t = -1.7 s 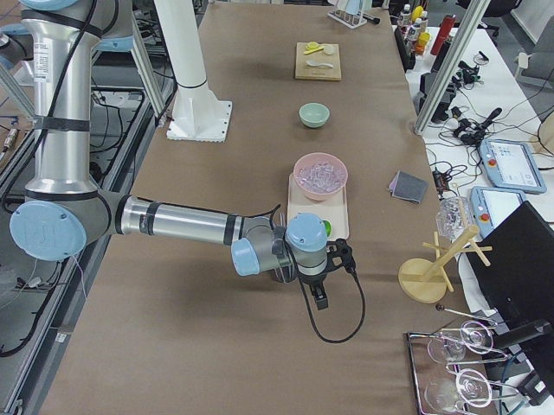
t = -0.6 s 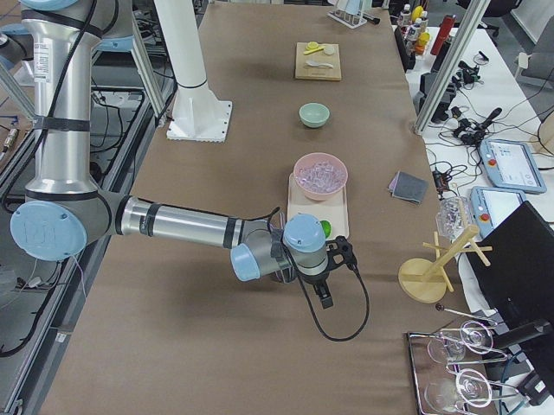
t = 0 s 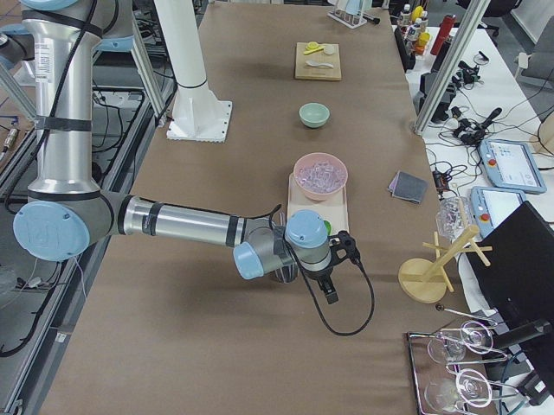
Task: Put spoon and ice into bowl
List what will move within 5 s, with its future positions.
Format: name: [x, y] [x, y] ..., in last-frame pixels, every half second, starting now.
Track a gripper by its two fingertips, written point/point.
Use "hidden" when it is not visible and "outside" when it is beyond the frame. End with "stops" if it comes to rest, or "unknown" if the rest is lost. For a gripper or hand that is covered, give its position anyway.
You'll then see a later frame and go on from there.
robot's left gripper: [308, 0]/[303, 5] [310, 0]/[306, 5] [321, 6]/[318, 11] [328, 26]/[327, 32] [329, 44]/[328, 51] [326, 55]/[324, 62] [322, 60]/[320, 66] [321, 61]/[320, 67] [321, 63]/[319, 68] [320, 65]/[320, 67] [326, 66]/[326, 68]
robot's right gripper: [318, 270]/[331, 297] [320, 263]/[332, 290] [332, 223]/[338, 249] [340, 171]/[341, 195] [337, 149]/[338, 169] [334, 145]/[339, 164] [333, 145]/[342, 162] [333, 142]/[342, 161] [332, 144]/[341, 162] stops

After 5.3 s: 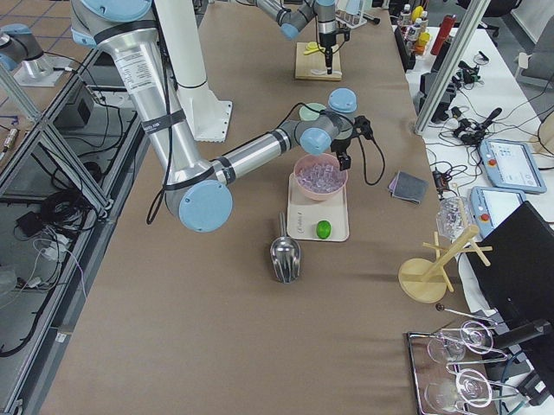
white spoon: [325, 73] [322, 83] [320, 93] [320, 102] [321, 110] [321, 115] [321, 115] [321, 115] hidden hidden hidden
clear ice cube: [321, 184] [321, 184] [321, 184] [321, 184] [321, 184] [321, 184] [321, 184] [321, 184] [325, 172] [326, 151] [317, 132]
robot's left gripper: [328, 73]/[327, 75] [326, 85]/[326, 86] [323, 93]/[323, 94] [323, 104]/[322, 105] [326, 106]/[325, 109] [326, 102]/[325, 109] [326, 101]/[325, 109] [326, 101]/[325, 109] [326, 96]/[324, 104] [323, 71]/[320, 76] [326, 44]/[322, 49]
robot's right gripper: [333, 152]/[342, 169] [330, 164]/[337, 180] [326, 170]/[332, 186] [322, 172]/[329, 189] [319, 172]/[325, 188] [315, 175]/[321, 189] [315, 178]/[319, 189] [315, 181]/[317, 186] [320, 170]/[322, 176] [322, 135]/[323, 141] [320, 106]/[320, 111]

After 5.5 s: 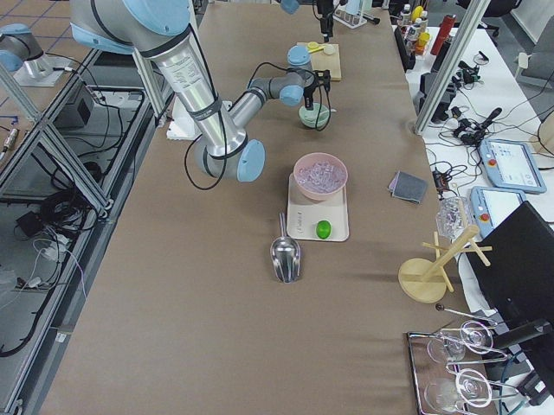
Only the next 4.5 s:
robot's left gripper: [328, 38]/[324, 43] [332, 35]/[328, 41] [331, 24]/[329, 31] [322, 19]/[319, 26] [317, 15]/[316, 22] [319, 5]/[315, 13] [319, 5]/[315, 13] [320, 6]/[315, 14] [318, 8]/[313, 14] [317, 9]/[312, 15]
robot's right gripper: [312, 102]/[312, 109] [317, 100]/[317, 118] [340, 147]/[344, 167] [348, 219]/[358, 243] [343, 250]/[355, 278] [341, 254]/[354, 281] [338, 258]/[350, 285] [333, 260]/[344, 288] [324, 267]/[336, 295] [323, 268]/[335, 295]

